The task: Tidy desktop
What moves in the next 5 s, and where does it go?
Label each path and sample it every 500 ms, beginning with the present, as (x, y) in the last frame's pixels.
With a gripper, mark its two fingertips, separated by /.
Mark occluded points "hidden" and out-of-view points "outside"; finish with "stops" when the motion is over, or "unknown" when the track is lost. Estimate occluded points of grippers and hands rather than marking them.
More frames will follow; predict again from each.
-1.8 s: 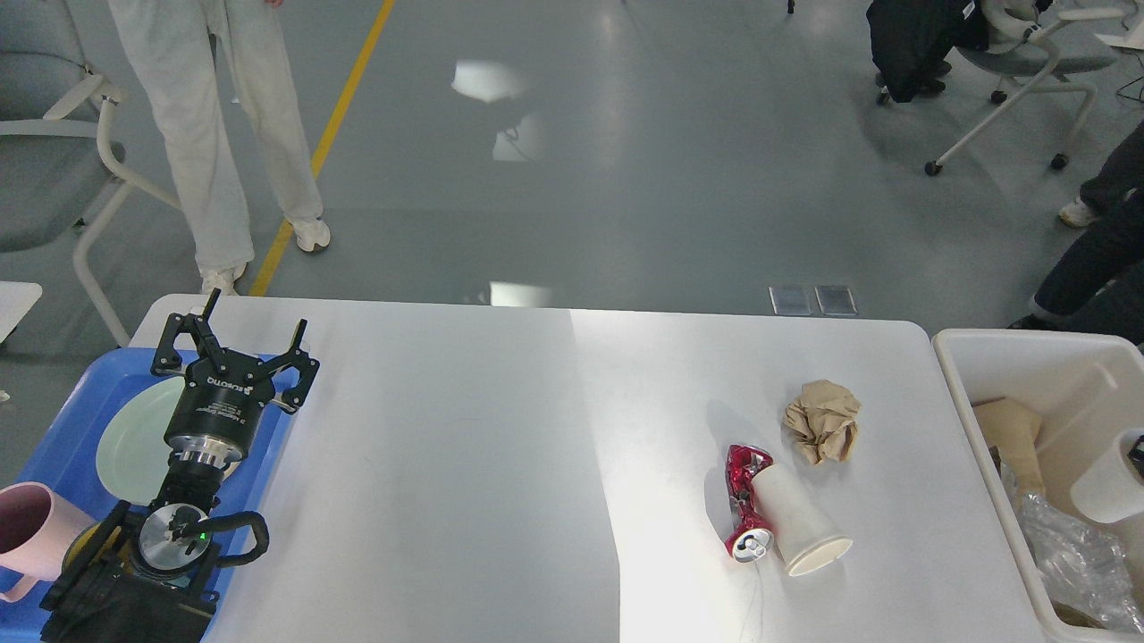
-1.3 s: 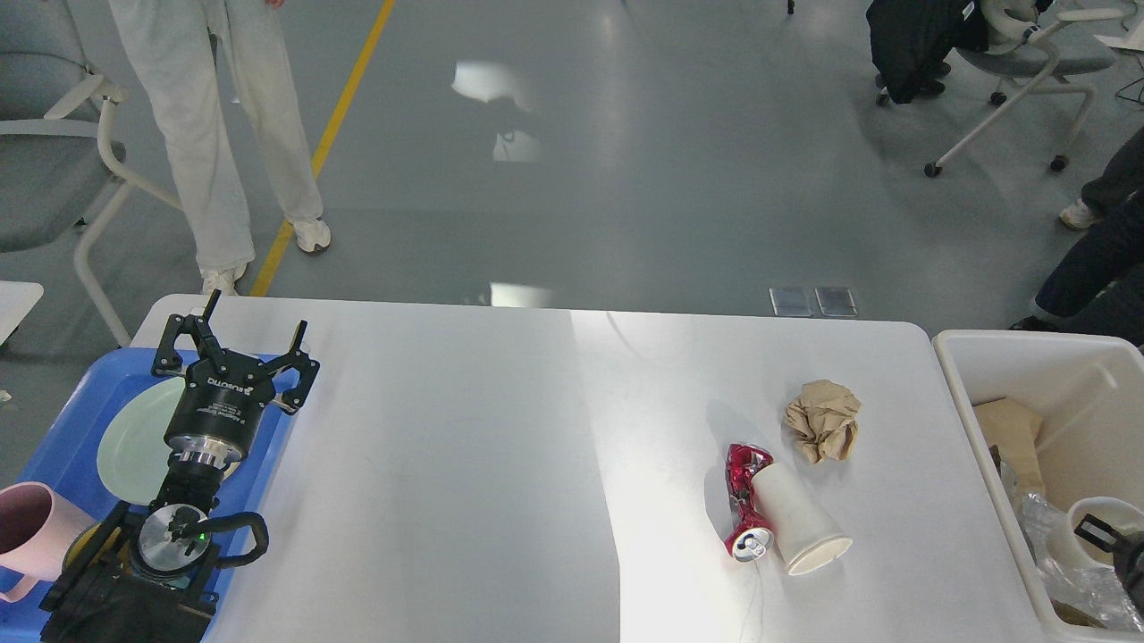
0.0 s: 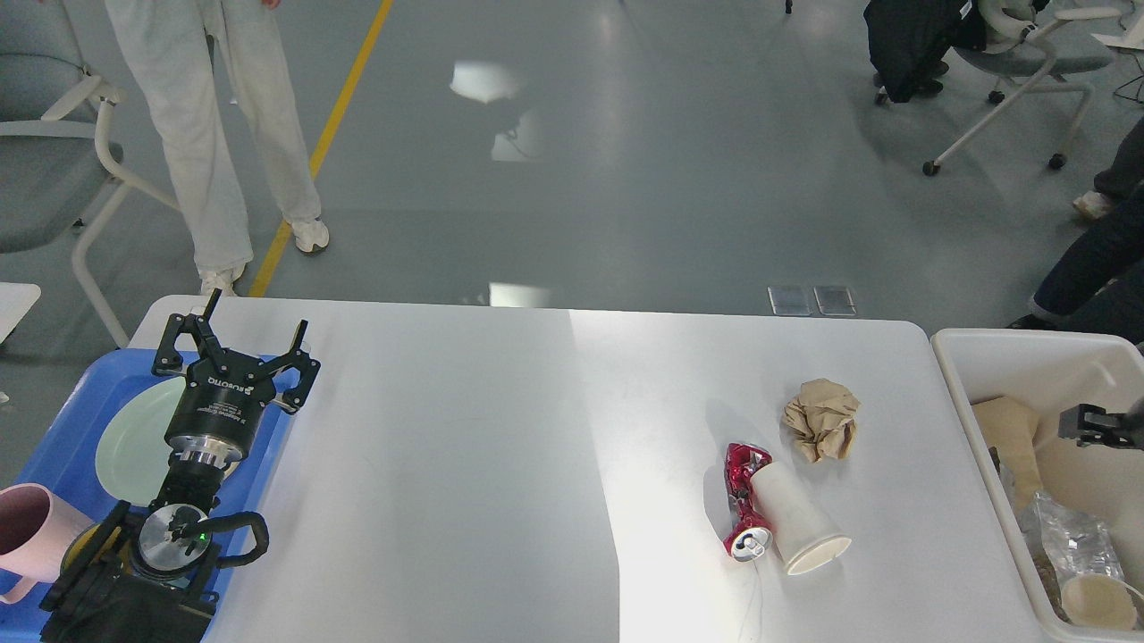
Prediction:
white paper cup: (799, 518) (799, 518) (799, 518) (799, 518) (799, 518) (800, 517) (803, 516) (804, 514) (823, 500) (883, 473) (933, 441)
robot's right gripper: (1084, 440)/outside (932, 375)/(1035, 355) (820, 342)/(912, 327) (787, 324)/(881, 336) (833, 398)/(926, 391) (800, 499)/(874, 484) (780, 529)/(846, 512) (809, 540)/(813, 539) (830, 537)/(830, 537) (901, 478)/(901, 478) (934, 462)/(934, 462)

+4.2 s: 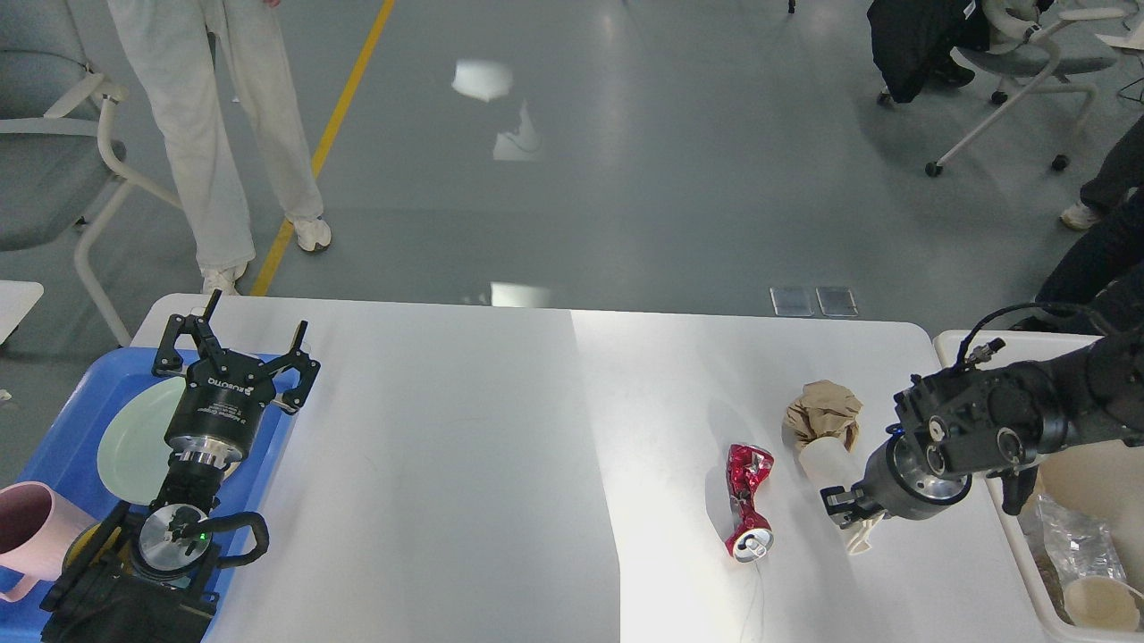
white paper cup: (838, 491) (926, 455) (919, 429) (1053, 421) (1121, 484) (1107, 524) (1088, 526) hidden hidden hidden hidden
robot's right gripper: (845, 522)/(845, 522) (965, 474)/(965, 474) (911, 449)/(911, 449) (1046, 438)/(1046, 438) (1132, 512)/(1132, 512) (1085, 557)/(1087, 558) (1043, 526)/(1123, 566) (1037, 531)/(1116, 571) (1040, 475)/(1134, 500) (927, 408)/(1035, 402) (891, 420)/(1003, 400)

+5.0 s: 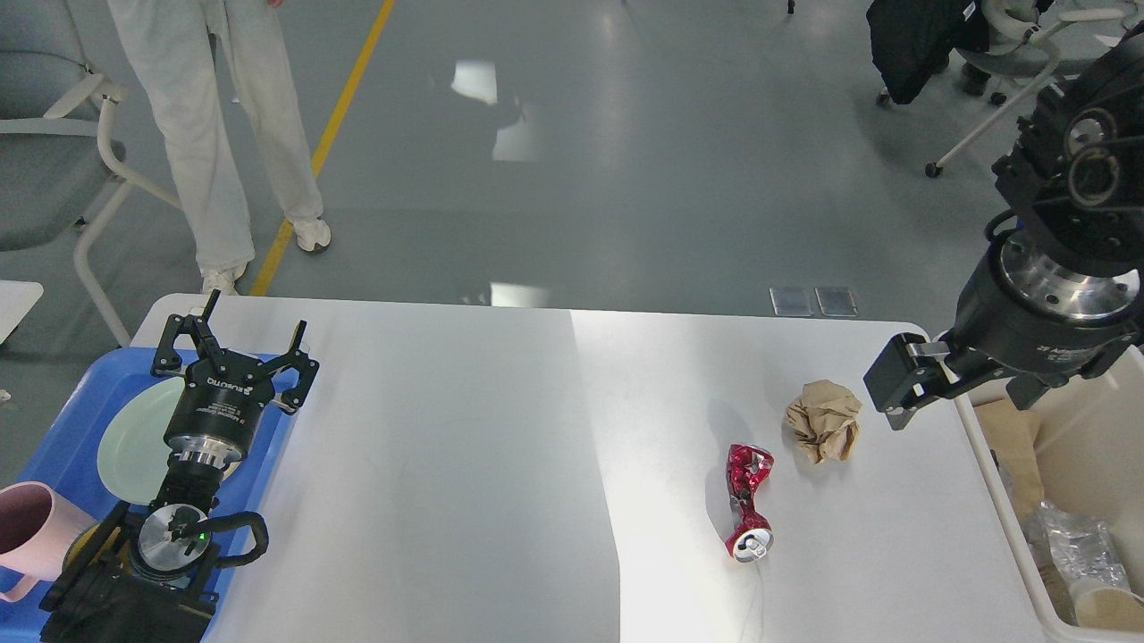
crumpled brown paper ball: (822, 420) (822, 420) (822, 420) (822, 420) (828, 424) (828, 422) (825, 427) (861, 416) (917, 409) (977, 444) (1065, 438)
robot's right gripper: (891, 422)/(1003, 402) (876, 396)/(980, 385) (874, 320)/(965, 320) (813, 365)/(886, 373) (810, 405)/(879, 414) (810, 410)/(852, 418) (822, 424)/(822, 424) (824, 412)/(824, 412) (920, 398)/(920, 398) (961, 428)/(961, 428) (1036, 424)/(1036, 424)

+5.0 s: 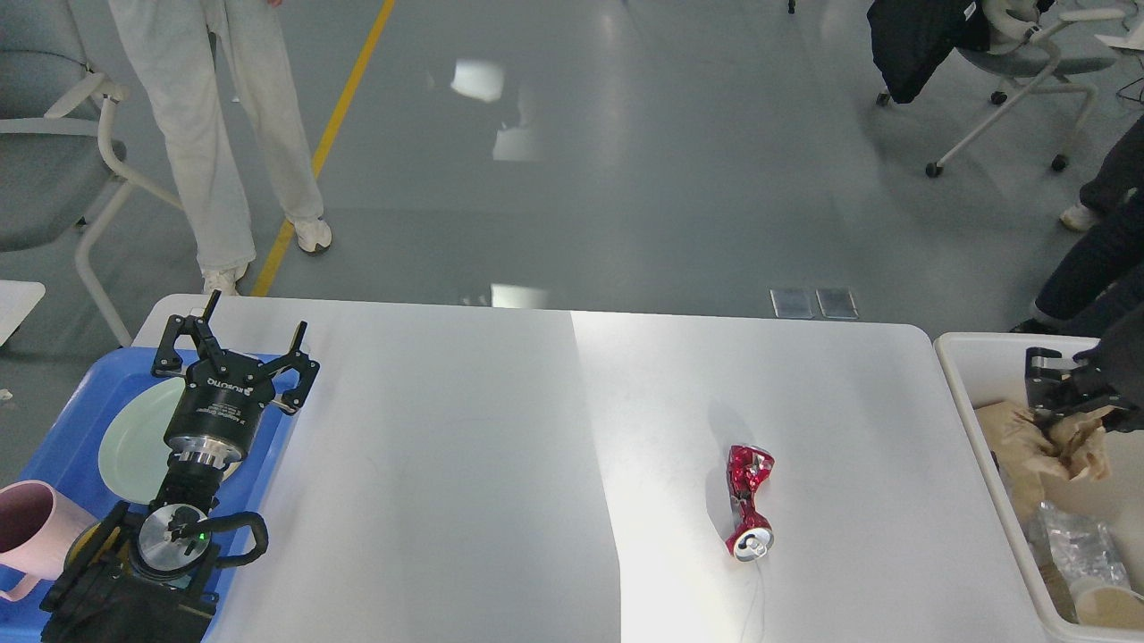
crumpled brown paper ball: (1067, 438) (1142, 478) (1093, 537) (1092, 539) hidden hidden hidden hidden hidden hidden hidden
robot's right gripper: (1040, 424)/(1040, 424) outside (1098, 531)/(1098, 531) (1060, 518)/(1142, 555) (1063, 519)/outside (1056, 473)/outside (942, 392)/(1045, 382) (855, 373)/(959, 358) (837, 354)/(934, 341) (834, 389)/(934, 376) (770, 436)/(852, 428)

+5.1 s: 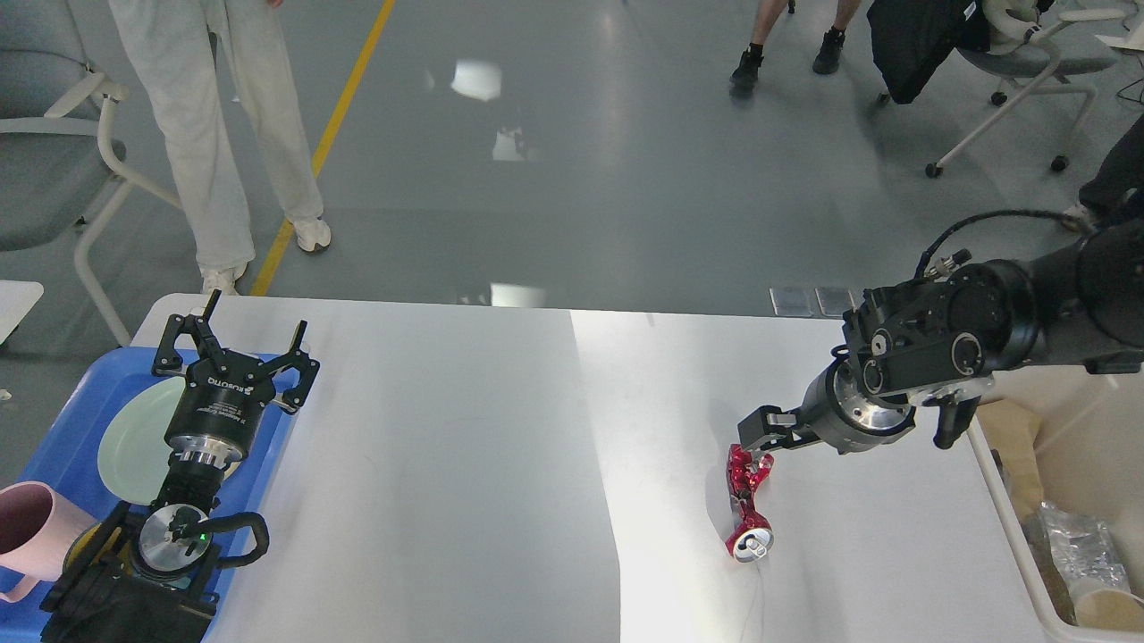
crushed red can: (747, 502) (747, 502) (746, 502) (744, 502) (745, 512) (877, 473) (981, 489) (1082, 510) (1094, 534) (1089, 529) hidden
robot's right gripper: (754, 450)/(832, 445) (724, 473)/(791, 478) (712, 469)/(770, 478) (737, 478)/(737, 478) (737, 489)/(737, 489) (841, 443)/(841, 443) (966, 424)/(966, 424) (1134, 466)/(1134, 466) (1085, 520)/(1085, 520) (1072, 488)/outside (1084, 462)/outside

